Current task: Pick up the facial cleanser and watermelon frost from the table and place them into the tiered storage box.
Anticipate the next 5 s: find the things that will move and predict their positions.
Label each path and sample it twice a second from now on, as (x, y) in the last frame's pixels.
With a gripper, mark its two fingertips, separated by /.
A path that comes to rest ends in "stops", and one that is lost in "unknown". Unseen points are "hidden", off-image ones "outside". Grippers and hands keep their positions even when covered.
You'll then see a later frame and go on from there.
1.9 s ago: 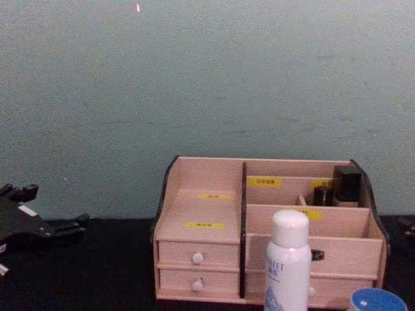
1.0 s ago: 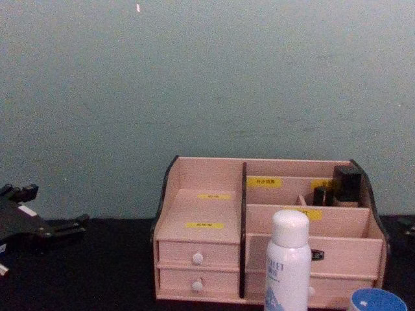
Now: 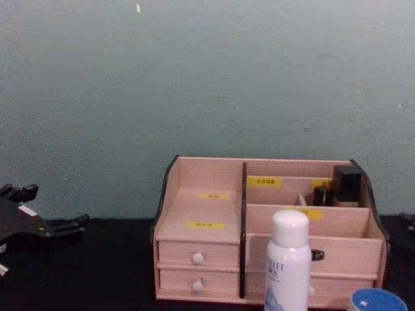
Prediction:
robot's right gripper: (406, 220)/outside outside (396, 248)/outside (360, 295)/(384, 248) (329, 296)/(356, 252) (298, 289)/(328, 251) (281, 285)/(314, 250) (267, 282)/(301, 250) (264, 281)/(299, 250) (266, 282)/(300, 251) (267, 280)/(297, 253)

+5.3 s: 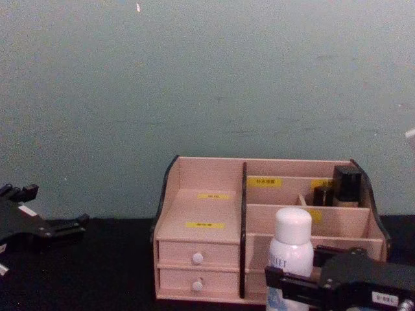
white spray bottle: (290, 273) (290, 273) (299, 220) (308, 166) (303, 140) (295, 141) (290, 150) (288, 162) (287, 172) (288, 176) (285, 178)
robot's right gripper: (271, 275)/(293, 256) (272, 275)/(292, 256) (284, 253)/(303, 235) (293, 166)/(315, 155) (288, 129)/(313, 122) (278, 137)/(303, 130) (276, 142)/(300, 134) (272, 162)/(296, 154) (272, 172)/(295, 163) stops

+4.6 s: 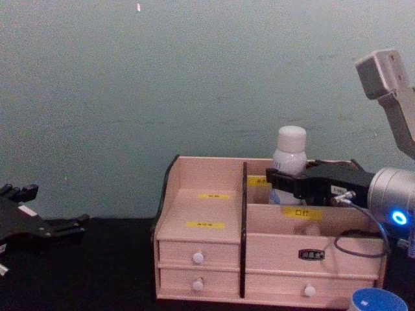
white spray bottle: (288, 176) (284, 179) (281, 181) stops
robot's right gripper: (272, 174)/(296, 166) (269, 175)/(300, 164) (265, 177)/(305, 163) (282, 155)/(323, 140) (330, 167)/(367, 147) (372, 215)/(404, 186) (371, 272)/(400, 238) (369, 307)/(397, 270) outside/(397, 285) outside/(394, 294) outside/(391, 295)

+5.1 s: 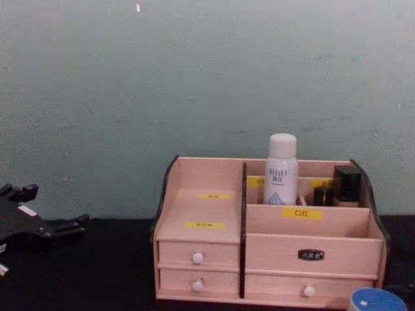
frosted jar with blue lid: (376, 310) (376, 310) (376, 310) (376, 310) (376, 310) (376, 310) (376, 310) (376, 310) (355, 286) (328, 254) (295, 214)
robot's right gripper: outside/(391, 295) outside/(391, 296) outside/(390, 297) outside/(391, 297) outside/(391, 297) outside/(388, 299) outside/(385, 300) outside/(385, 301) outside/(382, 292) (333, 274)/(352, 249) (288, 210)/(308, 188)

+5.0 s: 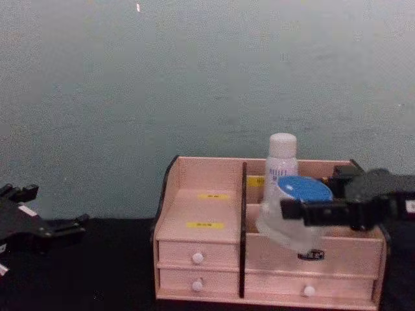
frosted jar with blue lid: (295, 214) (256, 196) (230, 200) (223, 198) (216, 196) (213, 195) (210, 196) (207, 198) stops
robot's right gripper: (288, 210)/(308, 188) (246, 191)/(269, 172) (219, 191)/(243, 173) (200, 184)/(225, 169) (198, 186)/(223, 172) (201, 188)/(227, 176) (202, 188)/(228, 176) (199, 191)/(232, 175) (201, 183)/(236, 166) (253, 196)/(285, 173) (379, 214)/(412, 188)

